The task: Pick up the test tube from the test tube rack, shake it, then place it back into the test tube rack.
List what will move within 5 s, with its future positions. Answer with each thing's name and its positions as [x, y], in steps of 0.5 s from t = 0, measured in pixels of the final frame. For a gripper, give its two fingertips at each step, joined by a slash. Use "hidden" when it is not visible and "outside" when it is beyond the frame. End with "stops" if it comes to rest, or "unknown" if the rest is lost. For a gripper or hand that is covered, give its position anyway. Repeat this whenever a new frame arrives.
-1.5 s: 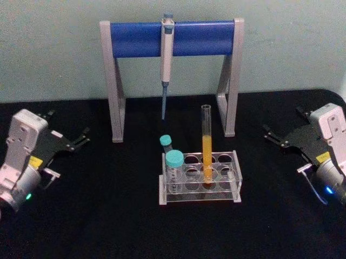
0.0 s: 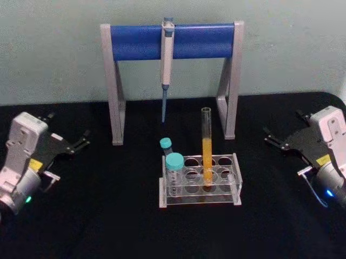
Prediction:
robot's right gripper: [269, 132]/[300, 114] [269, 132]/[300, 114] [269, 132]/[300, 114] [269, 132]/[300, 114] [261, 140]/[291, 123] [239, 153]/[266, 135] [217, 159]/[240, 140] [202, 153]/[224, 134] [193, 149]/[215, 131] [193, 149]/[215, 130] [196, 146]/[211, 133]

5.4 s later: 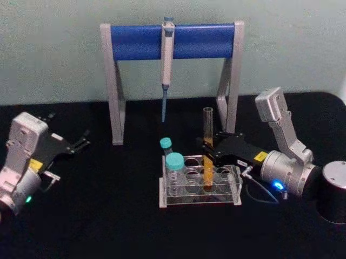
glass test tube with orange liquid: [208, 147] [209, 146] [210, 142] [212, 137] [214, 120] [212, 105] [226, 106] [222, 132] [214, 113] [215, 104] [220, 115]
robot's right gripper: [201, 142]/[208, 136] [202, 142]/[207, 137] [202, 140]/[208, 135] [206, 137]/[212, 132] [208, 119]/[214, 114] [205, 103]/[211, 98] [218, 105]/[225, 100] [214, 131]/[220, 125] [199, 114]/[205, 108] [209, 100]/[215, 95] [219, 105]/[226, 101]

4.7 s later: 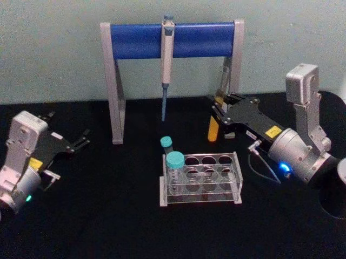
glass test tube with orange liquid: [218, 104] [221, 123] [222, 131] [220, 121] [218, 112] [215, 107] [210, 111] [205, 115] [214, 105] [220, 104] [219, 106]
robot's right gripper: [211, 101]/[218, 96] [222, 115]/[229, 110] [202, 133]/[208, 127] [199, 108]/[206, 104] [209, 104]/[215, 100] [215, 104]/[222, 100] [219, 127]/[225, 121] [197, 119]/[203, 114] [211, 101]/[218, 97] stops

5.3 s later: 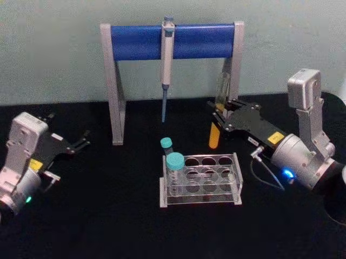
glass test tube with orange liquid: [219, 111] [217, 116] [216, 121] [214, 124] [213, 128] [212, 134] [211, 138] [211, 142] [210, 145] [210, 146] [210, 148]
robot's right gripper: [212, 106]/[219, 102] [208, 115]/[215, 110] [208, 120]/[214, 115] [206, 121]/[212, 116] [206, 126]/[212, 121] [205, 133]/[211, 128] [205, 137]/[211, 133] [204, 142]/[210, 137] [204, 143]/[210, 139] stops

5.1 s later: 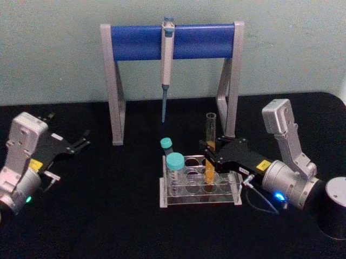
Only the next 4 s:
robot's right gripper: [204, 145]/[210, 141] [198, 149]/[213, 137] [195, 153]/[218, 134] [204, 152]/[228, 132] [247, 143]/[277, 129] [253, 160]/[284, 150] [247, 169]/[277, 158] stops

